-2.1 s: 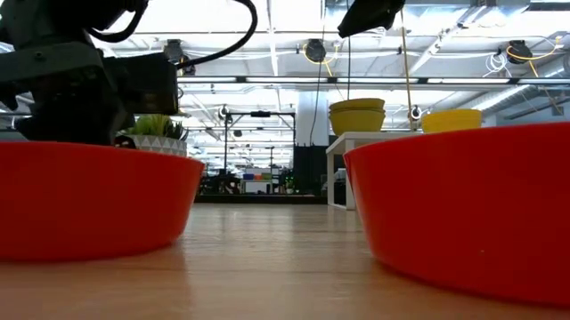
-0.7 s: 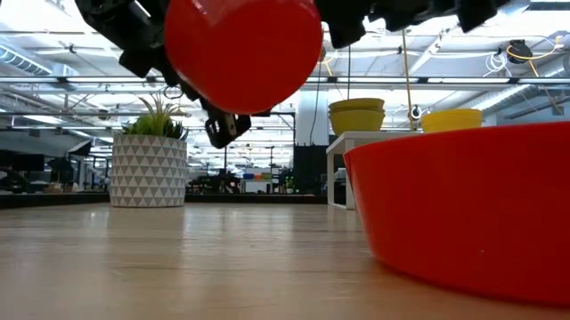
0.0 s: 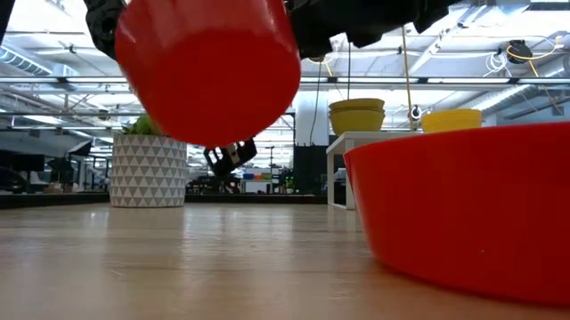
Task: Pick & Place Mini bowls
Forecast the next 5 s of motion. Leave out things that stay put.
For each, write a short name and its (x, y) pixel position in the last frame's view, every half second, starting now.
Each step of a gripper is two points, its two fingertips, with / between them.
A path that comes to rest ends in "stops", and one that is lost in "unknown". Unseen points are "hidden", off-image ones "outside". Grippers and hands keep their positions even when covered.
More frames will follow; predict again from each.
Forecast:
red mini bowl: (208, 60) (190, 34) (190, 24) (229, 59) (277, 91) (336, 111) (396, 102) (418, 93) (420, 108) (422, 116) (423, 119)
robot's left gripper: (260, 128)/(260, 125) (248, 103)/(247, 102) (254, 86)/(253, 84) (286, 116)/(284, 105) (306, 117)/(296, 63) (315, 106)/(310, 54) (316, 106)/(313, 60) (316, 105)/(313, 58) (314, 110)/(312, 64) (313, 112)/(311, 67) (292, 134)/(288, 83)
robot's right gripper: (320, 18)/(285, 37) (299, 24)/(278, 33) (292, 23)/(283, 25) (298, 43)/(298, 43) (322, 66)/(321, 66) (379, 62)/(379, 62) (425, 75)/(425, 75) (415, 75)/(415, 75) (410, 102)/(410, 102) (408, 105)/(410, 104) (400, 61)/(399, 67)

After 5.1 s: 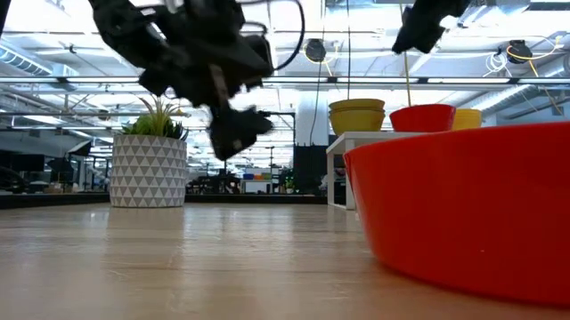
red mini bowl: hidden hidden hidden hidden hidden hidden hidden hidden hidden (0, 145) (239, 54)
robot's left gripper: (274, 128)/(262, 68) outside outside outside (235, 65)/(247, 2) (157, 15)/outside outside outside outside outside outside
robot's right gripper: (400, 42)/(396, 51) outside/(386, 2) outside/(383, 1) (380, 6)/(368, 12) (377, 1)/(365, 7) (374, 7)/(363, 14) (397, 14)/(384, 23) (400, 8)/(386, 18) (400, 9)/(386, 19) (400, 8)/(387, 19) outside

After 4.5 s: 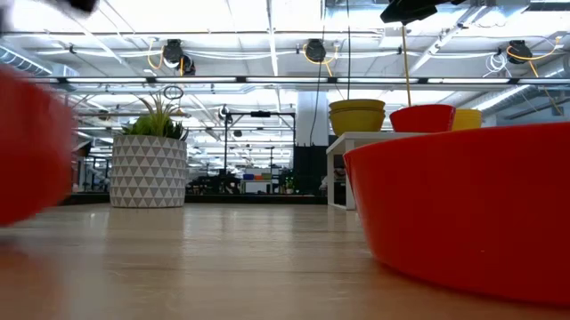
red mini bowl: (0, 145) (239, 54) (383, 0) hidden hidden hidden (441, 0) (419, 41) (408, 62) (419, 99) (426, 110)
robot's left gripper: outside outside outside outside outside outside outside outside outside (281, 4)/outside (279, 14)/outside
robot's right gripper: (400, 8)/(387, 19) outside outside outside outside outside outside (436, 20)/(436, 20) (399, 45)/(399, 45) (407, 95)/(407, 95) (416, 104)/(416, 104)

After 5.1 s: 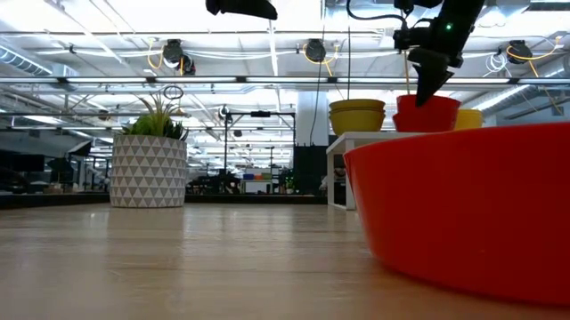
red mini bowl: (534, 212) (534, 212) (534, 212) (534, 212) (534, 212) (533, 196) (525, 149) (402, 25) (406, 60) (415, 89) (420, 102)
robot's left gripper: (279, 15)/outside (278, 18)/outside (253, 40)/(269, 6) (250, 32)/outside (247, 35)/outside (246, 34)/outside (246, 34)/outside (247, 33)/outside (252, 44)/(265, 9) (244, 52)/(255, 22) (242, 54)/(252, 24)
robot's right gripper: (418, 105)/(419, 104) (404, 77)/(406, 79) (441, 16)/(426, 36) (480, 114)/(457, 130) (479, 127)/(446, 154) (449, 186)/(429, 204) (432, 185)/(431, 186) (389, 54)/(389, 54) (416, 74)/(416, 74) (434, 89)/(434, 89) (430, 96)/(430, 96)

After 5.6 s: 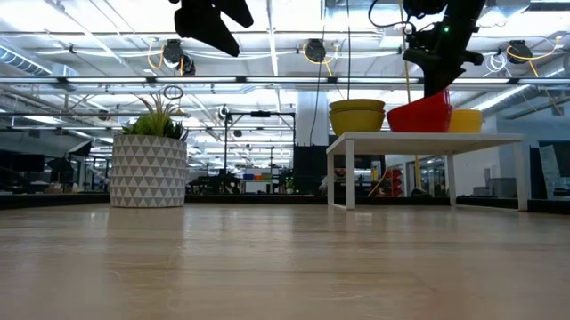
robot's left gripper: (242, 55)/(251, 26) (242, 54)/(251, 26) (210, 40)/(218, 21) (154, 12)/outside (127, 43)/(138, 19) (133, 68)/(140, 35) (140, 62)/(110, 18) (144, 82)/(137, 52) (153, 84)/(158, 61) (161, 86)/(164, 65) (163, 80)/(160, 55)
robot's right gripper: (427, 98)/(431, 97) (423, 66)/(431, 68) (428, 11)/(429, 20) (420, 31)/(417, 43) (421, 42)/(415, 56) (427, 53)/(419, 68) (427, 57)/(419, 71) (426, 61)/(419, 75) stops

